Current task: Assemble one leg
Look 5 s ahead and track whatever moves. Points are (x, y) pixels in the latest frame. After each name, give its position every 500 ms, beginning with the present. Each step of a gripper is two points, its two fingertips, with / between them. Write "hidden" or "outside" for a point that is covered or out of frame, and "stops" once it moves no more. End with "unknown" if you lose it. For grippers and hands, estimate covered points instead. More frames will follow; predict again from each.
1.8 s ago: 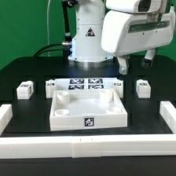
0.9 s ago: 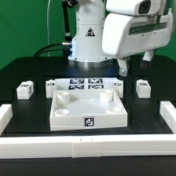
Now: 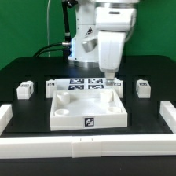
white square tabletop: (87, 108) (87, 108) (87, 108) (87, 109) (87, 111) (87, 112) (105, 115) (126, 119) (134, 123) stops
gripper: (112, 83)/(115, 75) (89, 90)/(84, 82) (89, 101)/(86, 91) (90, 104)/(87, 94) (88, 100)/(88, 98) (88, 100)/(88, 99) (105, 101)/(105, 100) (129, 108)/(128, 107) (129, 109)/(128, 107) (132, 114)/(126, 103) (132, 115)/(126, 103)

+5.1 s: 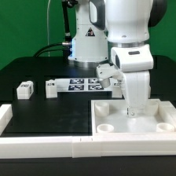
gripper: (132, 114)/(126, 102) (128, 91)/(127, 82) (121, 94)/(133, 85) (127, 90)/(151, 85) (133, 88)/(159, 85) (132, 85)/(157, 83) (129, 79)/(152, 77) (133, 83)/(155, 81) (131, 88)/(154, 86) (137, 87)/(149, 86) (138, 87)/(148, 86)

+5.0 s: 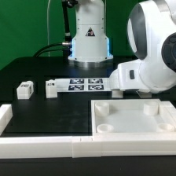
white table leg with tags: (143, 89) (146, 76) (150, 77) (147, 56) (150, 68) (151, 76) (160, 85) (166, 93) (170, 99) (171, 103) (168, 103)
gripper: (138, 87)/(148, 86) (139, 70)/(150, 69) (142, 74)/(153, 72) (139, 58)/(151, 56) (140, 67)/(152, 65) (141, 76)/(154, 74) (153, 88)/(167, 86) (158, 101)/(172, 98) (168, 103)/outside (168, 98)/outside (159, 102)/(173, 100)

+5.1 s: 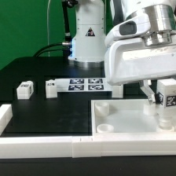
white table leg with tags: (168, 103) (168, 107) (166, 111) (166, 111) (166, 111) stops
gripper: (158, 103)/(172, 100) (158, 107)/(172, 105) (157, 111)/(171, 109) (151, 112)/(174, 108) (148, 113)/outside (148, 102)/outside (150, 104)/outside (152, 102)/outside (152, 102)/outside (158, 103)/(173, 100) (157, 103)/(173, 100)

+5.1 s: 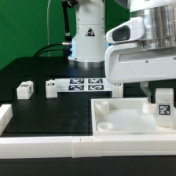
white table leg with tags: (164, 111) (166, 111) (166, 112) (166, 112) (166, 112) (168, 111) (168, 111) (166, 111) stops
gripper: (156, 103)/(173, 101) (164, 101)/outside (165, 101)/outside (153, 102)/outside (156, 105)/outside (162, 105)/outside (162, 104)/outside (161, 103)/outside (161, 102)/(173, 104) (149, 102)/outside (146, 103)/outside

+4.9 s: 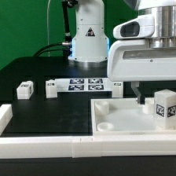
gripper: (145, 103)/outside (152, 103)/outside (160, 102)/(173, 101) (159, 102)/(174, 101) (160, 101)/(174, 104) (163, 101)/(174, 104) (150, 100)/outside (151, 103)/outside (152, 105)/outside (155, 104)/(170, 102) (156, 104)/(171, 104)

